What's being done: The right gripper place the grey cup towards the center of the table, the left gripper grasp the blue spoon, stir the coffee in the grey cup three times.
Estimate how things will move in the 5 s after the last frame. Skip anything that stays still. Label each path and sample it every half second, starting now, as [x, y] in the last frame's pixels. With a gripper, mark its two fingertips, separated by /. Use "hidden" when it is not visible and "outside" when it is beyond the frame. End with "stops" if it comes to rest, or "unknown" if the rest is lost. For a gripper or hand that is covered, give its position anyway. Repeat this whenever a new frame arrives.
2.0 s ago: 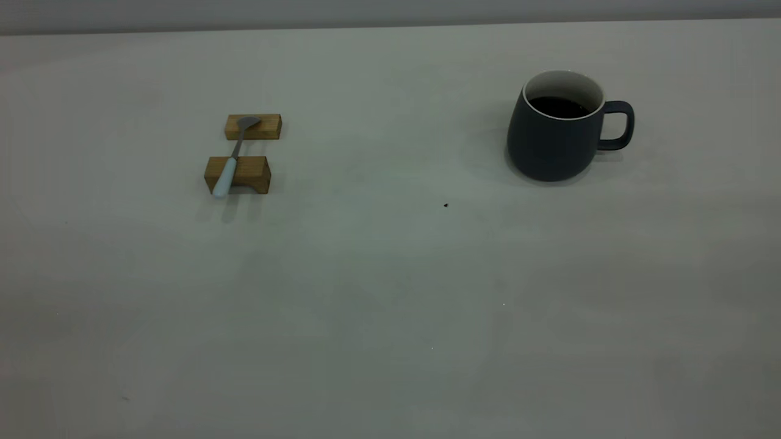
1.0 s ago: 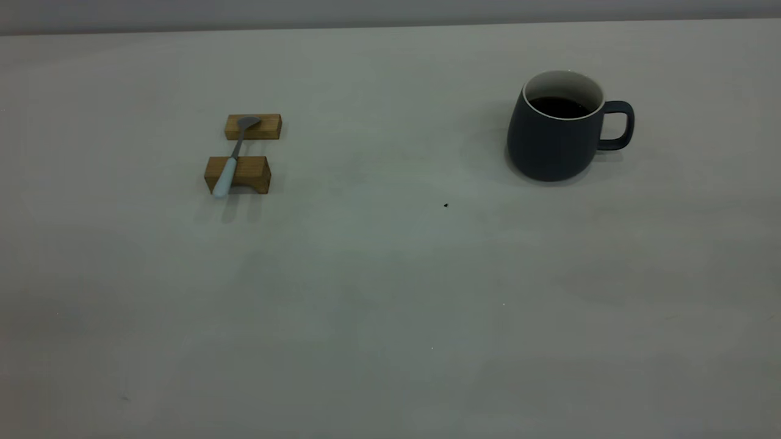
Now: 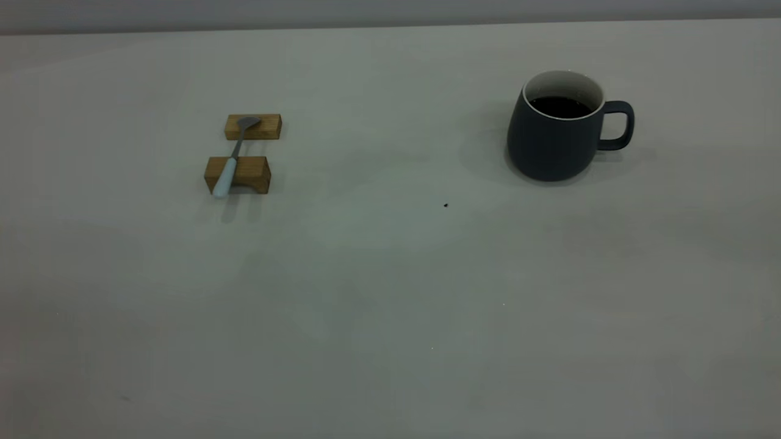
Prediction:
dark grey cup: [566, 126] [566, 126] [566, 126] [566, 126] [547, 124] [497, 121] [416, 133] [400, 135] stops
robot's right gripper: outside outside [702, 60]/[726, 19] [639, 110]/[643, 73] [601, 134]/[605, 98] [533, 142]/[538, 107] [455, 154]/[459, 117] [452, 139]/[461, 106] [529, 20]/[568, 33] outside outside

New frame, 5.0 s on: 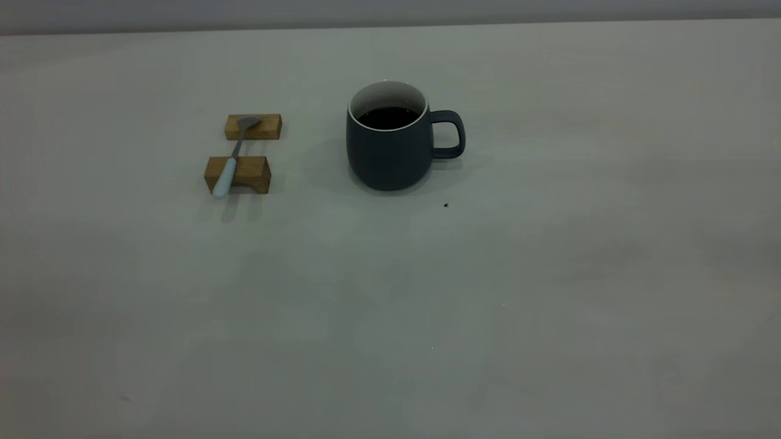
robot's left gripper: outside outside outside outside outside outside outside/[49, 119] [143, 151]/[200, 151] [179, 174]/[231, 173] [194, 195]/[244, 194] [215, 198]/[246, 198]

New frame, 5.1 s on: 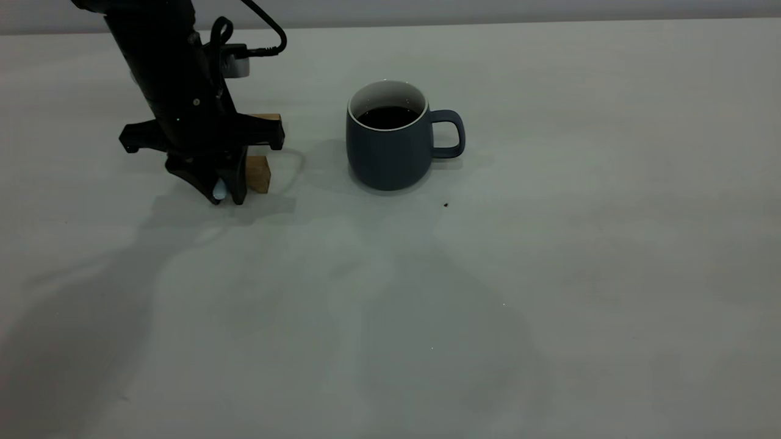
blue-handled spoon: [234, 157] [208, 83] hidden hidden [384, 22] [382, 43] [378, 72] [394, 80] [427, 70] stops
robot's left gripper: [220, 198]/[242, 198] [200, 129]/[215, 128] outside outside outside outside [425, 48]/[421, 40] [414, 37]/[410, 29] [461, 40]/[458, 31] [414, 55]/[412, 48] [453, 36]/[449, 29]

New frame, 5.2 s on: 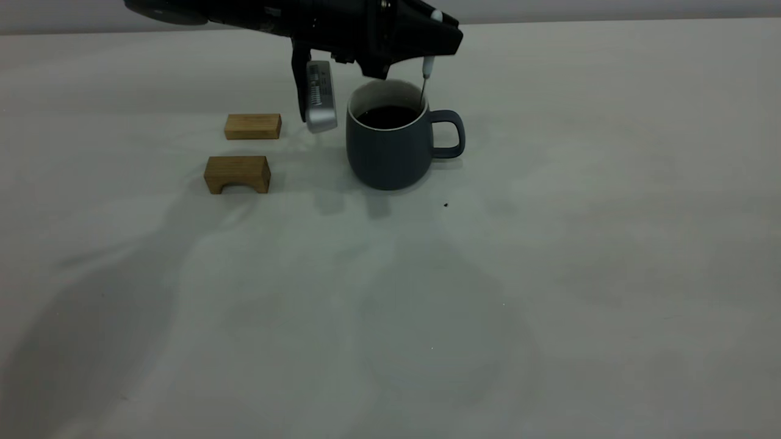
blue-handled spoon: [426, 76] [394, 77] [403, 101] [398, 108] [383, 105] [369, 102] stops
robot's left gripper: [458, 45]/[455, 37] [405, 52]/[402, 44] [452, 69]/[449, 62] [411, 86]/[410, 79] [404, 92]/[403, 82] [372, 59]/[375, 37] [283, 20]/outside outside outside outside outside

